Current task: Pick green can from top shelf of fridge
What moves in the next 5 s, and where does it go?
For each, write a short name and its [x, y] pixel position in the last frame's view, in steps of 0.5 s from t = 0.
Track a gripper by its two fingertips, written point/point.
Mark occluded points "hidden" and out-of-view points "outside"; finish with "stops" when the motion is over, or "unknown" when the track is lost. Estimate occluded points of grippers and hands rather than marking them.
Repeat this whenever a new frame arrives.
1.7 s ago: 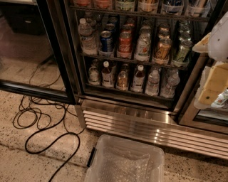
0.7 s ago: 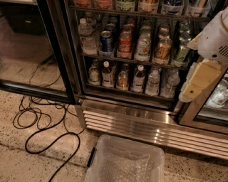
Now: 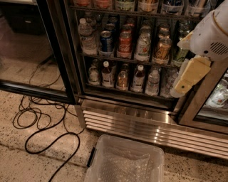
robot gripper: [175, 95]/[178, 44] [157, 98]/[167, 49] [135, 95]/[150, 50] [116, 90]/[137, 50] [109, 88]/[133, 53] [104, 84]/[132, 53] [103, 74]/[135, 45] [106, 61]/[143, 34] [110, 54]/[150, 27] [105, 39]/[147, 15] [103, 28]/[145, 8]

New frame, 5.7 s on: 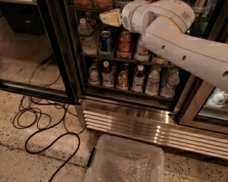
robot gripper: [100, 17]/[143, 0] [100, 14]/[141, 0] [98, 12]/[138, 0] [103, 7]/[139, 0] [108, 3]/[139, 0] [113, 0]/[138, 0] stops

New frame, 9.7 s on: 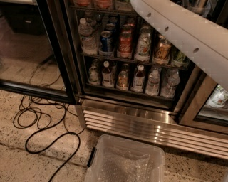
green can: hidden [138, 1] [138, 1] [140, 6] [146, 20] [146, 23] [146, 33] [144, 40] [144, 43] [142, 59] [142, 77]
robot gripper: outside outside outside outside [135, 16]/[157, 20] [136, 19]/[157, 23] [136, 28]/[157, 34] [134, 35]/[155, 42] [133, 38]/[154, 46] [132, 54]/[153, 64] [133, 70]/[153, 82]

